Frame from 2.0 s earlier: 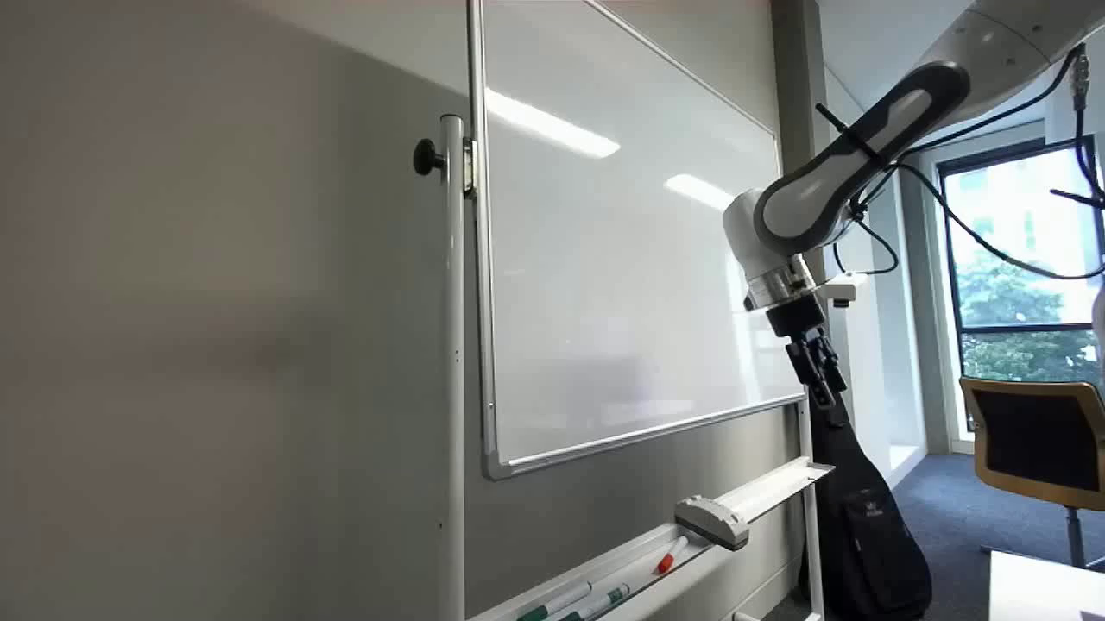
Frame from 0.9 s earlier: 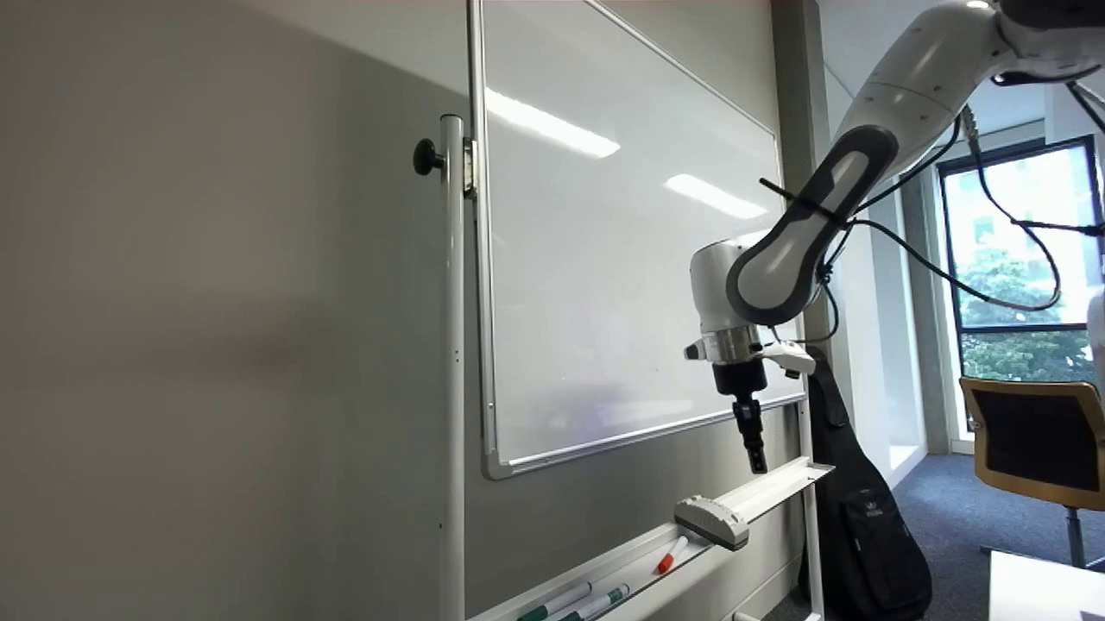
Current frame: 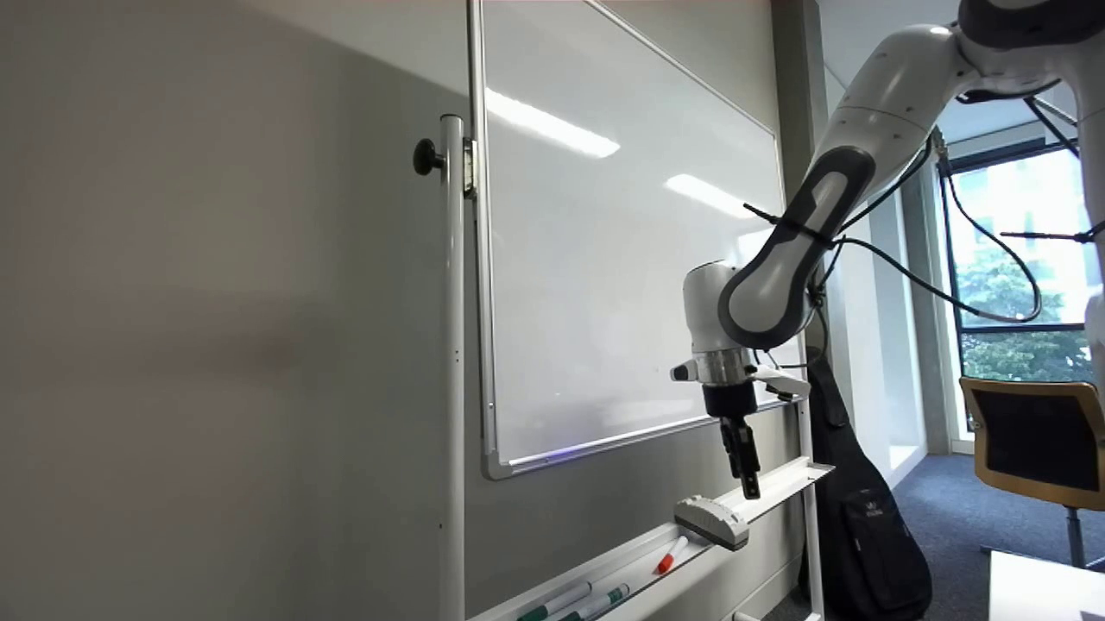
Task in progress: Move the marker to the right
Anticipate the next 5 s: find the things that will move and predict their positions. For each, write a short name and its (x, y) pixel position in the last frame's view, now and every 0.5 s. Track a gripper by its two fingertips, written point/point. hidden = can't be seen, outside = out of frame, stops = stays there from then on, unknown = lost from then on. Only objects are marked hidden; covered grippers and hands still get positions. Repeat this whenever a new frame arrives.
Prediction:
gripper: (738, 477)/(751, 498) (740, 495)/(731, 512) (730, 502)/(698, 508) (732, 502)/(692, 501) (732, 506)/(691, 506) (732, 536)/(685, 536) (732, 547)/(683, 547) (728, 546)/(680, 545) (722, 545)/(674, 540) (720, 549)/(672, 547) (702, 555)/(675, 555)

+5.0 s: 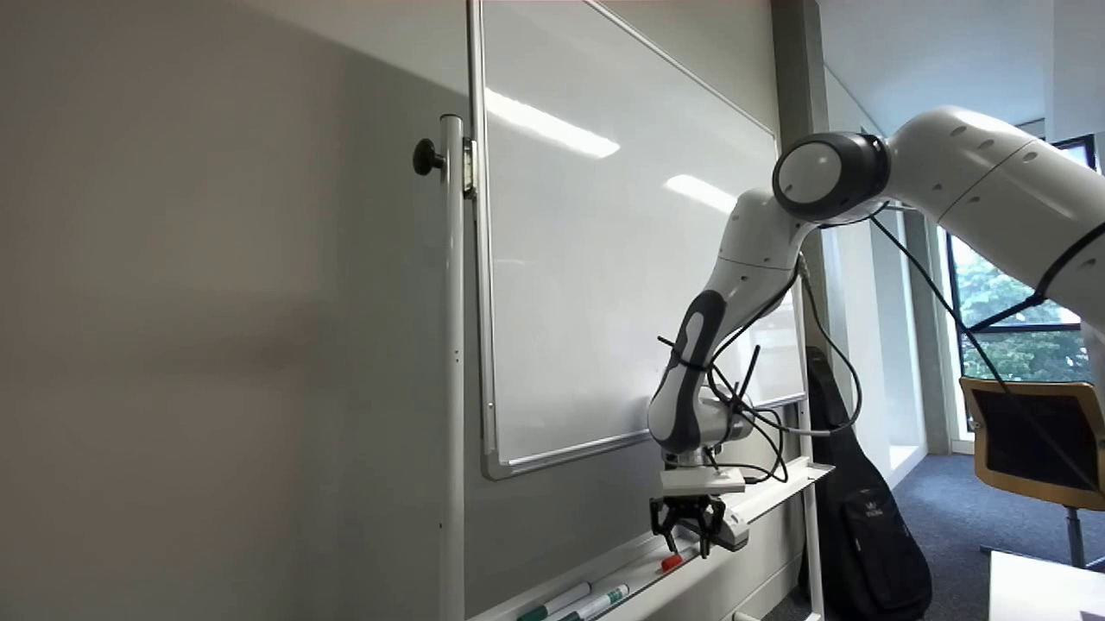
gripper: (702, 555)/(675, 555) (705, 556)/(682, 557) (709, 544)/(663, 546) (700, 551)/(653, 545) (698, 553)/(654, 545) (686, 555)/(668, 552) (685, 555)/(668, 551) (676, 550)/(667, 548) (677, 550)/(668, 548) (682, 558)/(673, 556) (697, 556)/(687, 555)

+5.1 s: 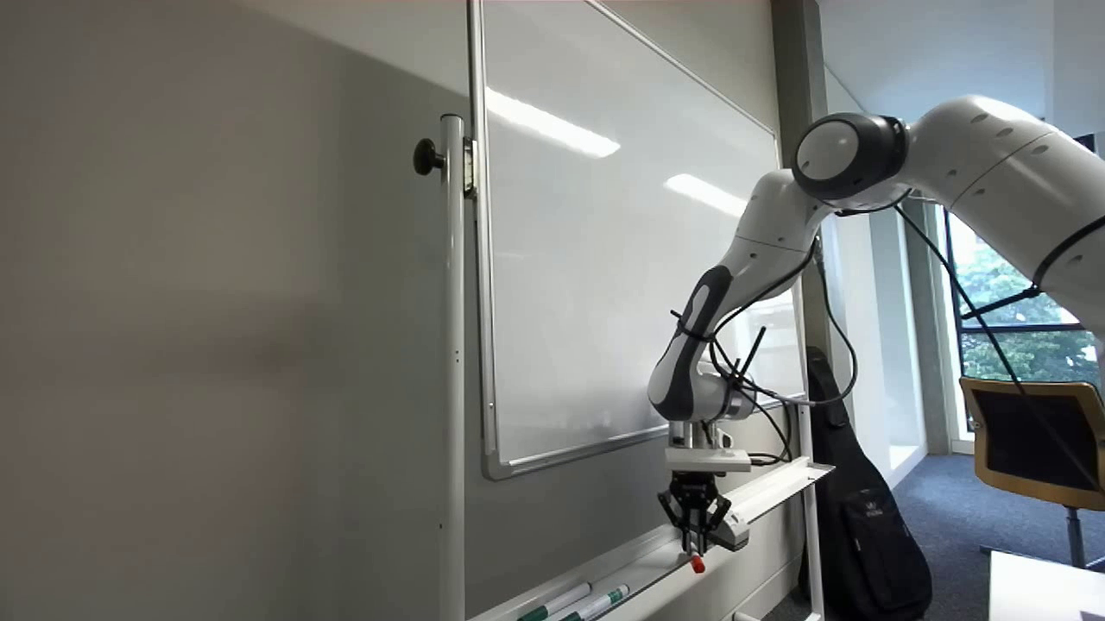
white marker with red cap: (694, 557) (708, 545) (713, 523) (716, 506) (719, 492) (734, 494) (744, 494) (747, 481) (748, 479) (739, 487) (731, 490)
gripper: (700, 555)/(690, 555) (713, 543)/(704, 543) (714, 521)/(705, 521) (714, 500)/(704, 500) (719, 488)/(709, 488) (734, 488)/(725, 487) (754, 500)/(745, 500) (754, 476)/(745, 475) (761, 476)/(752, 475) (746, 489)/(738, 488) (738, 489)/(730, 487)

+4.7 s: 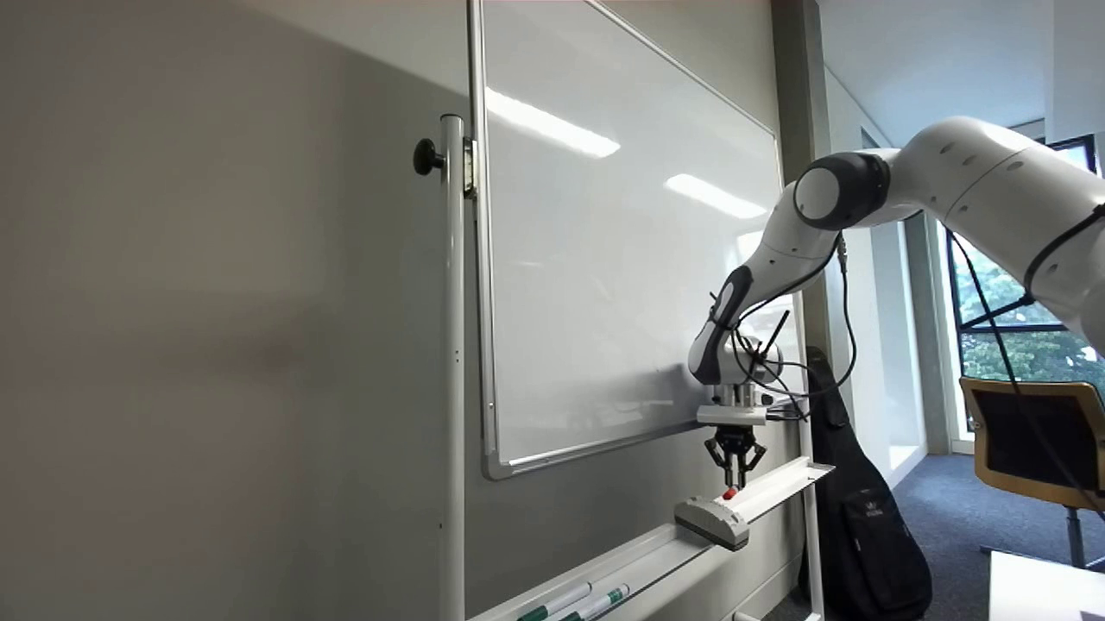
gripper: (741, 489)/(733, 488) (737, 489)/(730, 488) (742, 498)/(734, 497) (745, 508)/(737, 506) (743, 510)/(735, 507) (748, 518)/(732, 513) (759, 521)/(721, 510) (756, 509)/(714, 499) (762, 491)/(717, 485) (773, 494)/(726, 492) (781, 490)/(746, 502)

